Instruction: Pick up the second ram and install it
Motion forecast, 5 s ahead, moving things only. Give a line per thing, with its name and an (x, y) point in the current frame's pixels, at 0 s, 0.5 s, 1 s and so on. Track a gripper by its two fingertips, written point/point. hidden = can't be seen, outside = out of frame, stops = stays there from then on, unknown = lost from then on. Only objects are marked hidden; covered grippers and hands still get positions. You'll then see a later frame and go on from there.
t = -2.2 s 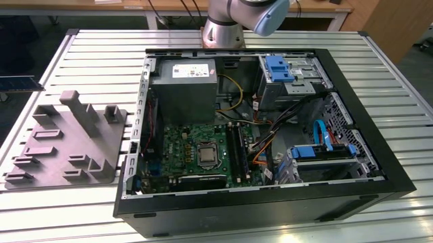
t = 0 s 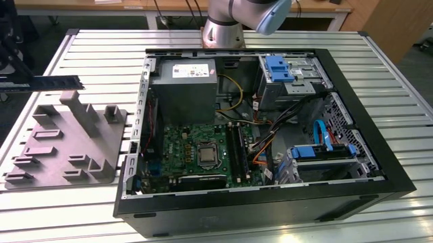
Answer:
blue RAM stick: (30, 84) (38, 83) (45, 83) (53, 83) (60, 83) (69, 83) (79, 82) (88, 82) (97, 82) (107, 82) (115, 82)
gripper: (28, 87)/(28, 88) (37, 86)/(36, 88) (44, 86)/(44, 87) (51, 86)/(51, 87) (59, 86)/(58, 87) (68, 85)/(67, 87) (78, 85)/(77, 86) (87, 85)/(86, 86) (96, 85)/(96, 86) (106, 84)/(105, 85) (114, 84)/(113, 85)

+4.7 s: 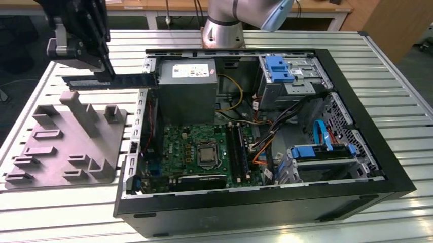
blue RAM stick: (110, 82) (117, 81) (125, 81) (132, 81) (139, 81) (145, 81) (152, 80) (159, 80) (166, 80) (173, 80) (180, 80)
gripper: (109, 84)/(109, 85) (116, 84)/(116, 85) (123, 84)/(123, 85) (130, 83)/(130, 85) (137, 83)/(136, 84) (142, 83)/(142, 84) (150, 83)/(150, 84) (158, 82)/(158, 84) (165, 82)/(165, 83) (172, 82)/(172, 83) (179, 82)/(179, 83)

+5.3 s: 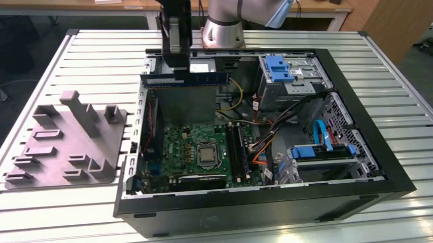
blue RAM stick: (185, 80) (195, 80) (205, 80) (215, 81) (217, 85) (219, 89) (219, 92) (219, 95) (219, 96) stops
gripper: (183, 82)/(183, 83) (193, 81)/(193, 82) (205, 81)/(205, 82) (213, 82)/(213, 83) (216, 86)/(216, 87) (217, 90)/(217, 91) (218, 94)/(218, 95) (218, 96)/(218, 97) stops

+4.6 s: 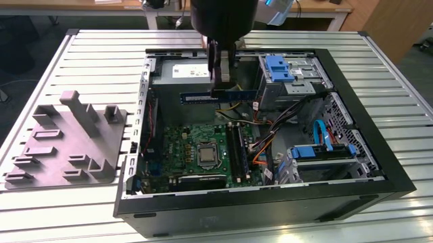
blue RAM stick: (219, 97) (220, 99) (221, 101) (222, 104) (223, 107) (223, 109) (223, 110) (223, 112) stops
gripper: (218, 98)/(218, 99) (219, 100)/(219, 101) (219, 102)/(220, 103) (221, 105)/(221, 106) (221, 108)/(222, 109) (221, 112)/(221, 113) stops

